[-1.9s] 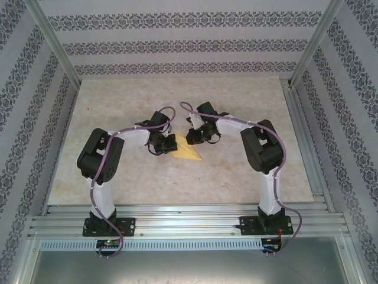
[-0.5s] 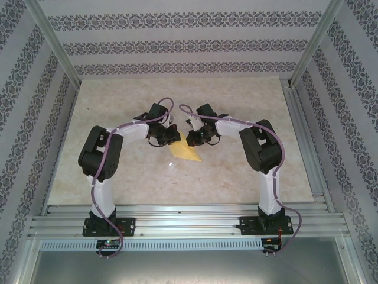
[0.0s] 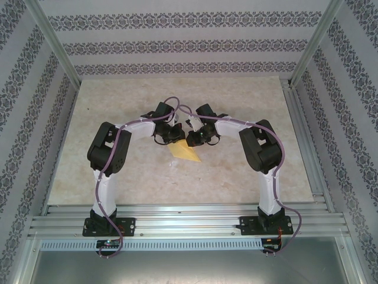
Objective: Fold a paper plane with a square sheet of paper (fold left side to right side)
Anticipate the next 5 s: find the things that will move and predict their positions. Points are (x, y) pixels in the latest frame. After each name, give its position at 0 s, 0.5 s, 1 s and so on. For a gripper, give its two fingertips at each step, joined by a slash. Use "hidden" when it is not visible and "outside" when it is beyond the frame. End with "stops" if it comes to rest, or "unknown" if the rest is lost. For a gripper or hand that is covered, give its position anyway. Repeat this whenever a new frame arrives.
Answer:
robot's left gripper: (184, 140)/(185, 140) (183, 142)/(183, 142) (183, 142)/(183, 142) (183, 142)/(183, 142) (183, 142)/(183, 142) (183, 142)/(183, 142) (183, 142)/(183, 142) (178, 143)/(180, 143) (187, 143)/(187, 143) (189, 149)/(189, 149) (186, 147)/(186, 147)
robot's right gripper: (187, 145)/(187, 145) (187, 145)/(187, 145) (191, 141)/(192, 141) (183, 152)/(183, 152) (186, 153)/(186, 153) (195, 156)/(195, 156) (189, 149)/(189, 149) stops

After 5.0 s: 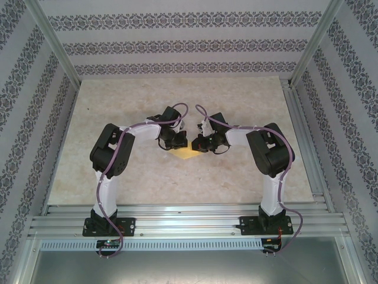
robot's left gripper: (185, 147)/(185, 147) (173, 146)/(173, 146) (160, 146)/(160, 146) (172, 139)/(172, 139) (189, 148)/(189, 148) (181, 149)/(181, 149) (157, 146)/(157, 146) (163, 141)/(166, 140) (170, 145)/(173, 144) (170, 148)/(173, 148) (171, 156)/(173, 156)
robot's right gripper: (192, 149)/(192, 149) (192, 149)/(192, 149) (192, 150)/(192, 150) (192, 149)/(192, 149) (193, 149)/(193, 149) (192, 149)/(192, 149) (192, 149)/(192, 149) (198, 134)/(202, 134) (199, 150)/(206, 151) (194, 149)/(200, 150) (184, 144)/(190, 144)

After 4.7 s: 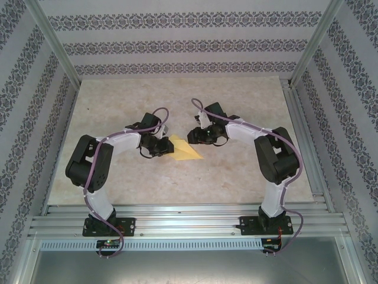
yellow folded paper: (182, 149) (183, 148) (185, 147) (186, 145) (186, 141) (185, 141) (185, 137) (185, 137) (185, 137) (186, 136) (189, 136)
robot's left gripper: (171, 153)/(173, 152) (170, 156)/(172, 156) (151, 152)/(164, 145) (159, 150)/(168, 137) (178, 143)/(181, 136) (183, 138)/(184, 133) (184, 134)/(184, 132) (185, 133)/(185, 133) (184, 133)/(185, 132) (184, 134)/(185, 132) (181, 137)/(183, 132)
robot's right gripper: (188, 142)/(195, 142) (184, 145)/(188, 145) (188, 143)/(188, 143) (190, 135)/(190, 135) (190, 134)/(190, 134) (189, 135)/(189, 135) (189, 134)/(189, 134) (199, 128)/(203, 133) (188, 139)/(194, 144) (186, 139)/(188, 141) (192, 143)/(192, 143)

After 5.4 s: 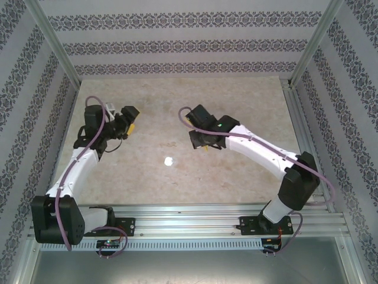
yellow folded paper: (199, 131) (197, 153) (198, 154) (198, 154) (198, 154) (198, 154) (197, 154) stops
robot's left gripper: (136, 126)/(141, 113) (125, 135)/(131, 123) (127, 141)/(134, 130) (186, 156)/(195, 153) (207, 157)/(216, 155) (195, 162)/(198, 161) (193, 164)/(195, 163) (193, 163)/(195, 163) (191, 162)/(195, 160) (191, 142)/(194, 139) (195, 155)/(196, 155)
robot's right gripper: (199, 138)/(199, 138) (198, 154)/(200, 151) (180, 166)/(191, 153) (218, 155)/(228, 158) (217, 155)/(225, 158) (213, 154)/(218, 158) (205, 152)/(209, 155) (202, 152)/(204, 153) stops

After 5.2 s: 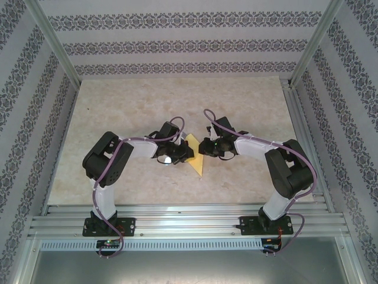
yellow folded paper: (194, 153) (194, 154) (194, 154) (194, 154) (194, 154) (193, 154) (191, 155) (189, 155) stops
robot's left gripper: (195, 158)/(195, 158) (194, 160)/(194, 160) (194, 160)/(194, 160) (194, 160)/(194, 160) (194, 160)/(194, 160) (193, 159)/(194, 159) (186, 138)/(194, 132) (190, 147)/(199, 140) (191, 147)/(199, 141) (192, 154)/(197, 151) (194, 153)/(194, 153)
robot's right gripper: (199, 152)/(202, 152) (196, 151)/(200, 153) (201, 161)/(206, 163) (199, 166)/(202, 167) (198, 167)/(200, 168) stops

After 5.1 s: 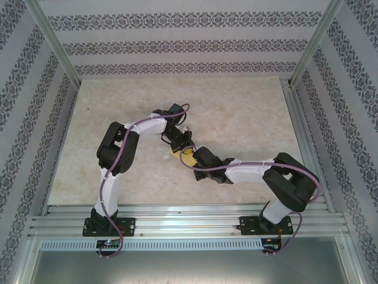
robot's left gripper: (194, 153)/(194, 153) (192, 152)/(199, 147) (194, 152)/(200, 149) (195, 152)/(195, 152) (192, 152)/(192, 152) (188, 154)/(188, 154) (183, 158)/(183, 157) (181, 158)/(181, 158) (178, 159)/(178, 159) stops
robot's right gripper: (198, 168)/(198, 168) (198, 168)/(198, 168) (198, 168)/(198, 168) (198, 168)/(198, 168) (195, 170)/(202, 168) (206, 158)/(207, 158) (198, 163)/(198, 163) (194, 164)/(195, 164) (191, 165)/(191, 165) (187, 165)/(187, 165) (182, 166)/(182, 166)

